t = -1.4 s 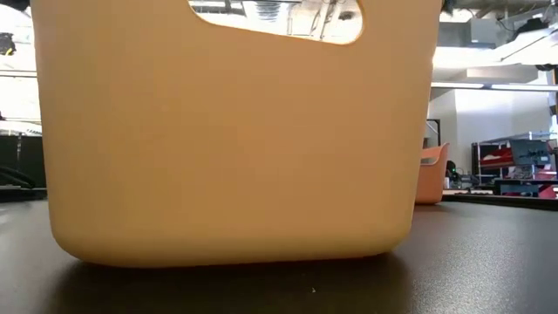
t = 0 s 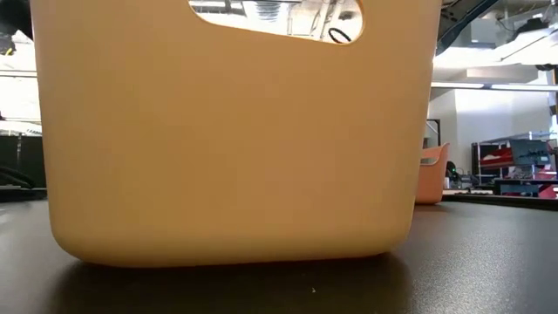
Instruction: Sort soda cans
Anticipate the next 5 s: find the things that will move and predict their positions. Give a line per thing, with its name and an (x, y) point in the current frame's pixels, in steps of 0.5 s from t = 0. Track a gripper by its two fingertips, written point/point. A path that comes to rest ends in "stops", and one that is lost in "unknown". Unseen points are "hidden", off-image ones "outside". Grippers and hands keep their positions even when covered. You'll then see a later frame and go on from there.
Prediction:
left gripper: outside outside outside outside outside outside outside outside outside (291, 37)/(269, 21) (332, 89)/(306, 85)
right gripper: (375, 109)/(397, 118) (380, 109)/(403, 118) (384, 109)/(409, 118) (387, 107)/(413, 116) (383, 99)/(409, 108) (379, 96)/(405, 105) (379, 96)/(405, 105) (379, 92)/(405, 100) (383, 76)/(408, 85) (379, 87)/(401, 96) (389, 102)/(406, 114)

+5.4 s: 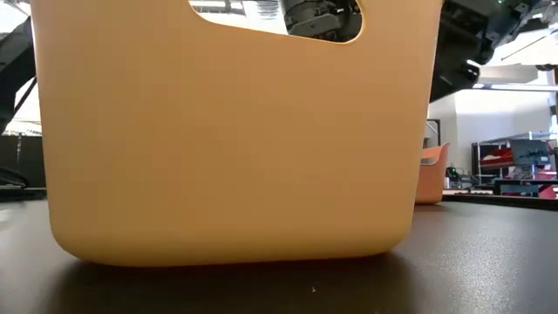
left gripper: (353, 113)/(327, 113) (349, 105)/(318, 105) (285, 80)/(254, 76) (218, 87)/(183, 87) outside outside outside outside outside outside outside
right gripper: (392, 109)/(408, 118) (392, 105)/(408, 113) (382, 105)/(401, 118) (375, 105)/(393, 118) (376, 101)/(395, 117) (380, 91)/(400, 107) (383, 110)/(402, 127) (384, 120)/(403, 139) (380, 130)/(398, 148) (381, 124)/(400, 143) (397, 119)/(417, 140)

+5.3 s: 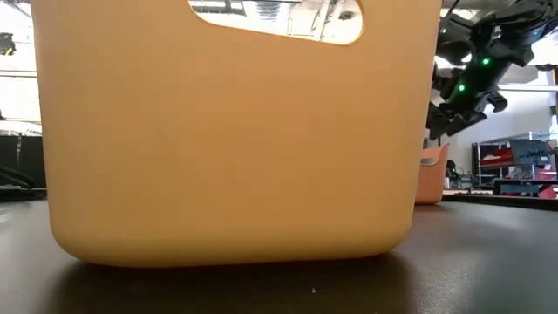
salmon pink plastic basket: (410, 174) (410, 174) (410, 174) (408, 173) (404, 171) (402, 169) (402, 169) (399, 169) (394, 169) (390, 168) (389, 168)
right gripper: (410, 118)/(432, 140) (415, 119)/(436, 144) (420, 117)/(440, 145) (431, 107)/(444, 140) (444, 128)/(449, 132) (441, 113)/(446, 117) (439, 83)/(451, 106) (430, 96)/(454, 132) (410, 125)/(434, 143) (399, 125)/(419, 134) (407, 103)/(428, 115)

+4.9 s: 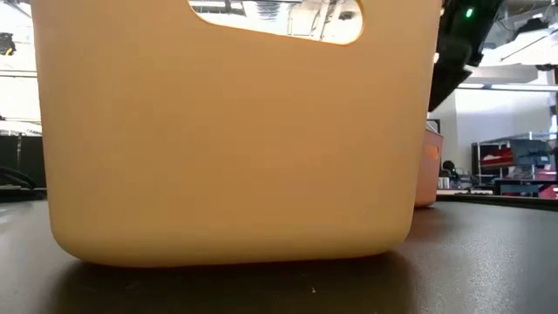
left gripper: outside outside outside outside outside (74, 74)/(42, 65) (67, 50)/(32, 46) outside outside outside outside
right gripper: (408, 100)/(429, 113) (402, 114)/(423, 125) (397, 128)/(417, 138) (392, 137)/(412, 146) (392, 123)/(413, 134) (392, 110)/(414, 122) (385, 100)/(407, 113) (378, 91)/(400, 104) (375, 81)/(397, 94) stops

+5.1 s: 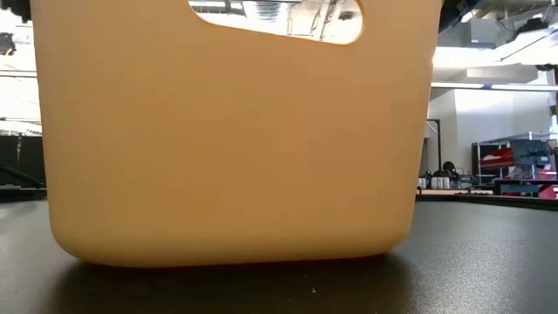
left gripper: outside outside (240, 31)/(214, 33) (272, 74)/(233, 75) (289, 92)/(237, 92) (283, 78)/(227, 78) outside outside outside outside outside
right gripper: (375, 83)/(397, 96) (379, 105)/(401, 118) (401, 100)/(418, 112) (412, 88)/(424, 96) (427, 75)/(432, 85) (439, 67)/(439, 84) outside outside outside outside (514, 37)/(539, 49)

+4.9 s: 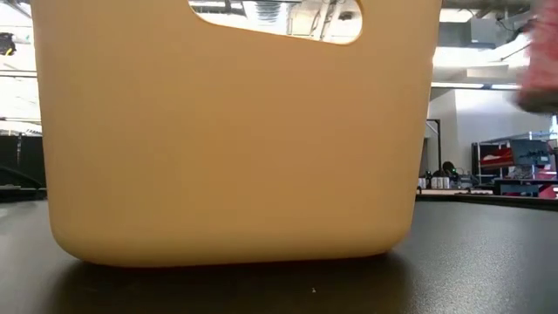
right gripper: (534, 31)/(556, 44) (434, 61)/(467, 70) (334, 91)/(377, 97) (282, 97)/(326, 101) (292, 78)/(331, 83) outside outside outside outside outside outside

